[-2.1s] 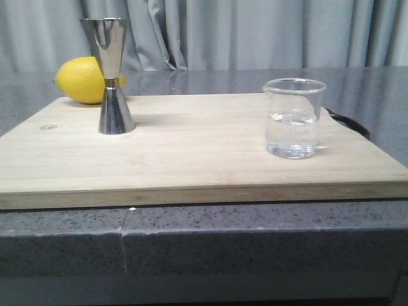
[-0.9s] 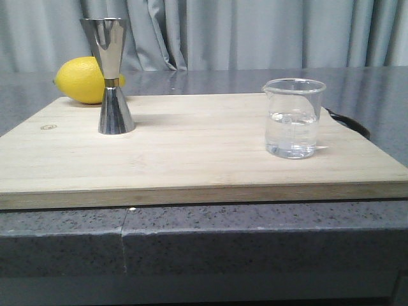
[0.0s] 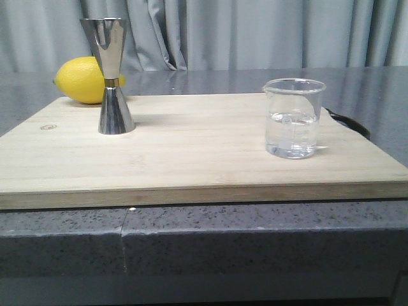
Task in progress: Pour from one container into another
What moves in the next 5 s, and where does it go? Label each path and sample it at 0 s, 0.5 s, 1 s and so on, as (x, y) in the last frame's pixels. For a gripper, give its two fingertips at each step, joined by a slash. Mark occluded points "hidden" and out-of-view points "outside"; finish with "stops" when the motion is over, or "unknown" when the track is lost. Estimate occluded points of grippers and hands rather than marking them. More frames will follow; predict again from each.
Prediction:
robot's left gripper: outside outside outside outside outside outside outside outside/(35, 32) (45, 54)/(88, 54) (74, 67)/(118, 71) (92, 71)/(135, 75)

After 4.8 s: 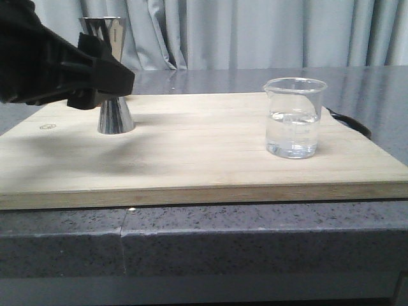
steel double-cone jigger: (110, 76) (110, 76) (112, 75) (117, 74) (118, 69) (118, 38) (121, 16) (123, 16) stops
robot's left gripper: (84, 72)/(127, 78) (109, 79)/(151, 82) (124, 71)/(153, 72) (130, 70)/(147, 71) (130, 66)/(145, 66) (128, 29)/(144, 29) (132, 4)/(148, 3) (138, 4)/(155, 2) stops
robot's right gripper: outside outside outside outside outside (404, 72)/outside (376, 102)/outside (308, 127)/(351, 114) (269, 124)/(312, 110) (257, 126)/(299, 113) (256, 125)/(298, 112)

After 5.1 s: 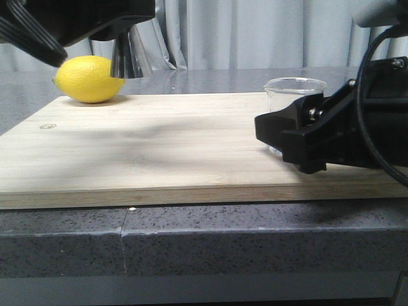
steel double-cone jigger: (126, 16) (126, 16) (127, 21) (132, 25) (143, 27) (149, 33) (150, 39) (150, 41) (152, 42) (155, 43) (157, 44)
small clear glass beaker: (293, 118) (291, 118) (284, 99) (279, 85) hidden hidden hidden hidden hidden hidden hidden
robot's left gripper: (139, 3)/(155, 2) (139, 3)/(155, 2) (139, 3)/(155, 2) (152, 13)/(168, 12) (158, 13)/(174, 12) (166, 20)/(182, 19) (166, 27)/(183, 27) (166, 28)/(183, 27) (170, 29)/(186, 29) (173, 30)/(189, 30) (176, 30)/(192, 29)
robot's right gripper: (256, 125)/(298, 111) (253, 125)/(283, 114) (251, 117)/(281, 106) (231, 72)/(261, 61) (242, 23)/(271, 12) outside outside outside outside outside outside

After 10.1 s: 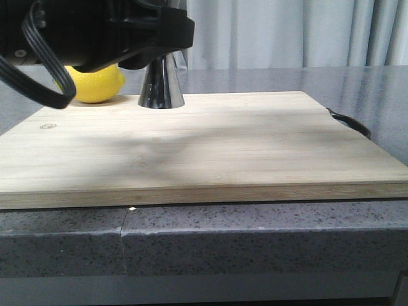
steel double-cone jigger: (159, 43) (159, 43) (159, 43) (159, 43) (159, 43) (159, 43) (159, 43) (159, 43) (144, 39) (118, 33) (109, 35)
small clear glass beaker: hidden hidden hidden (290, 60) (282, 80) (278, 85) stops
robot's left gripper: (177, 29)/(193, 29) (177, 29)/(193, 29) (177, 29)/(193, 29) (177, 29)/(193, 29) (177, 29)/(193, 29) (177, 29)/(193, 29) (177, 29)/(193, 29) (177, 29)/(194, 29) (177, 23)/(194, 22) (138, 21)/(153, 22) (126, 34)/(141, 35)
robot's right gripper: outside outside (272, 6)/outside (264, 70)/(292, 64) (257, 88)/(283, 82) (253, 91)/(279, 85) (245, 92)/(278, 83) (246, 76)/(281, 66) outside outside outside

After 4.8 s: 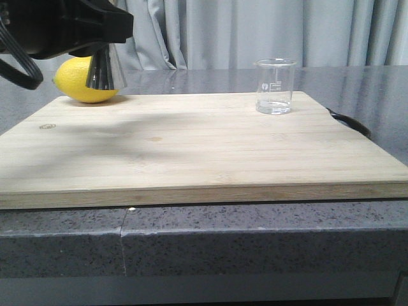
steel double-cone jigger: (103, 29) (119, 45) (135, 62) (144, 73) stops
robot's left gripper: (120, 21)/(135, 22) (136, 50)/(150, 51) (153, 64)/(166, 65) (158, 71)/(171, 72) (161, 72)/(174, 73) (163, 72)/(176, 73) (163, 73)/(178, 75) (162, 73)/(180, 75) (158, 71)/(184, 75) (152, 67)/(185, 71) (145, 63)/(179, 66)

